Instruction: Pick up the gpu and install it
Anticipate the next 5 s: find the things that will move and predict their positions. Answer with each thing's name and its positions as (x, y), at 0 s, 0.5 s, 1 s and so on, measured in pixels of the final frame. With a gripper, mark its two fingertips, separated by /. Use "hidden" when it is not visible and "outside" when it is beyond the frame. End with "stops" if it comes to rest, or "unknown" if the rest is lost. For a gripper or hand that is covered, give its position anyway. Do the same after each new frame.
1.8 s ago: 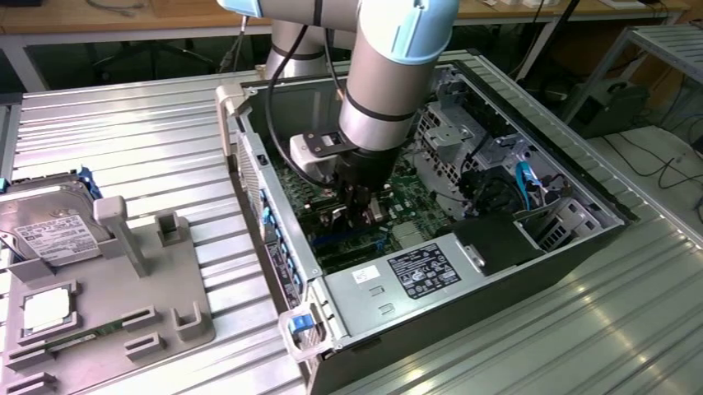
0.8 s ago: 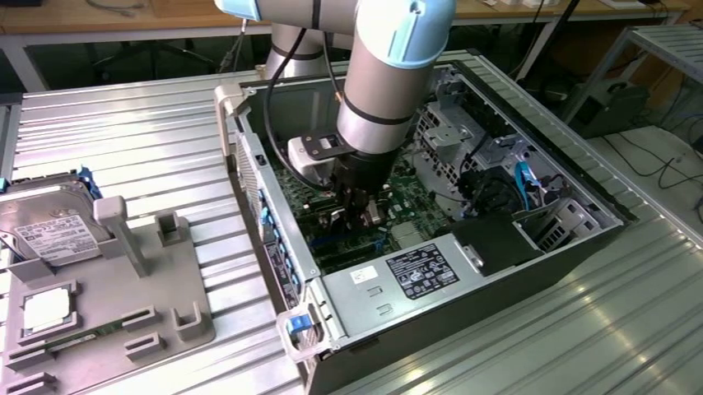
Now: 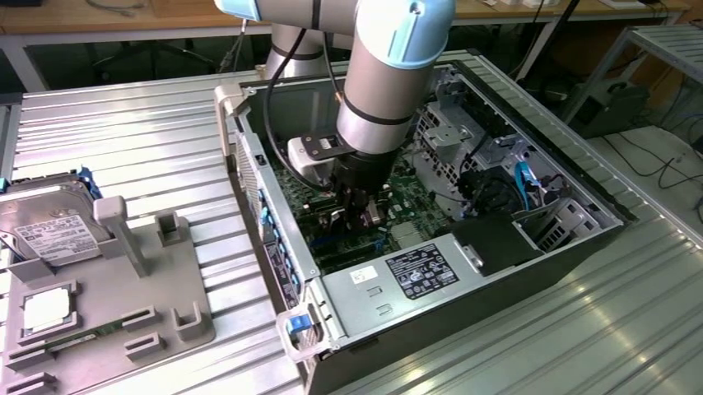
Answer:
gripper: (340, 221)/(344, 231) (340, 221)/(344, 231) (340, 221)/(344, 231) (340, 221)/(344, 231) (339, 222)/(344, 232) (339, 222)/(344, 232) (339, 223)/(344, 234) (338, 224)/(343, 234) (338, 224)/(343, 234) (339, 216)/(346, 230) (341, 206)/(349, 220)

